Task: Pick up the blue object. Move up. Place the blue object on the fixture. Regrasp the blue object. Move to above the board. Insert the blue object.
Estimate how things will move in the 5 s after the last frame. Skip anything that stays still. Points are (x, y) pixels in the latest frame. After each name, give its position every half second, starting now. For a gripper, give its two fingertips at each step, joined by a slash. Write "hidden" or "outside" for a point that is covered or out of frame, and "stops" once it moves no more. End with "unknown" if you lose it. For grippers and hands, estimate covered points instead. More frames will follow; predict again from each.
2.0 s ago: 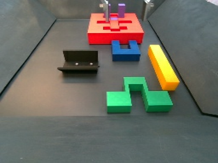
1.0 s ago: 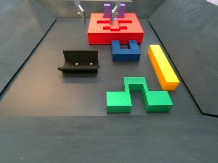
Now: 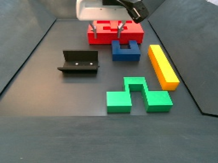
blue U-shaped block: (126, 51) (126, 51) (126, 51) (126, 51) (126, 51) (126, 51) (126, 51) (128, 50) (128, 50) (130, 50) (131, 46)
gripper: (95, 37)/(116, 37) (105, 39)/(125, 39) (106, 41)/(126, 41) (103, 42)/(123, 41) (104, 44)/(123, 44) (105, 45)/(124, 45) (106, 46)/(125, 46) (109, 46)/(122, 46) (111, 46)/(120, 46) (113, 46)/(122, 46) (114, 46)/(122, 46)

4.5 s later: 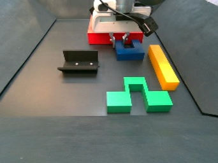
blue U-shaped block: (130, 50) (131, 46) (131, 42) (130, 38) (113, 30) (96, 14) (86, 8) (79, 10) (71, 20) (70, 38) (73, 47)
gripper: (113, 46)/(122, 46) (114, 46)/(122, 46) (114, 37)/(123, 37) (111, 34)/(121, 34) (95, 25)/(105, 25) (75, 3)/(88, 4) outside outside (52, 6)/(66, 7) (50, 25)/(63, 26) (55, 33)/(67, 34)

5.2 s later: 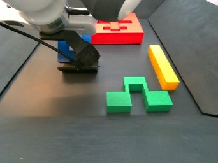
blue U-shaped block: (75, 49) (80, 53) stops
gripper: (57, 36)/(69, 36) (63, 41)/(74, 41) (65, 41)/(76, 42) (54, 37)/(80, 38) (44, 20)/(72, 19) (45, 16)/(72, 12) (48, 13)/(74, 9) (39, 4)/(66, 6) outside/(73, 2) (53, 9)/(78, 12) (54, 27)/(79, 28)

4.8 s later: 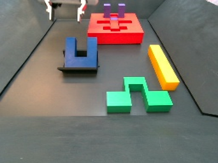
blue U-shaped block: (81, 53) (81, 53) (82, 52) (82, 52) (84, 51) (83, 50) (81, 48) hidden hidden hidden hidden
gripper: (52, 19)/(77, 21) (58, 38)/(83, 38) (60, 45)/(84, 44) (64, 46)/(79, 46) (68, 46)/(79, 45) (67, 45)/(78, 45) (66, 45)/(77, 45) (56, 9)/(69, 8) outside outside outside

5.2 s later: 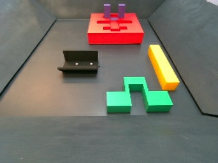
blue U-shaped block: hidden hidden hidden hidden (108, 6) (115, 13) (118, 14) (117, 14) (114, 16) (117, 17) (116, 20)
gripper: outside outside outside outside outside/(103, 0) (101, 5)/(111, 6) (104, 5)/(113, 6) (103, 6)/(112, 6) (99, 7)/(109, 8) (103, 7)/(112, 8) (102, 13)/(111, 14)

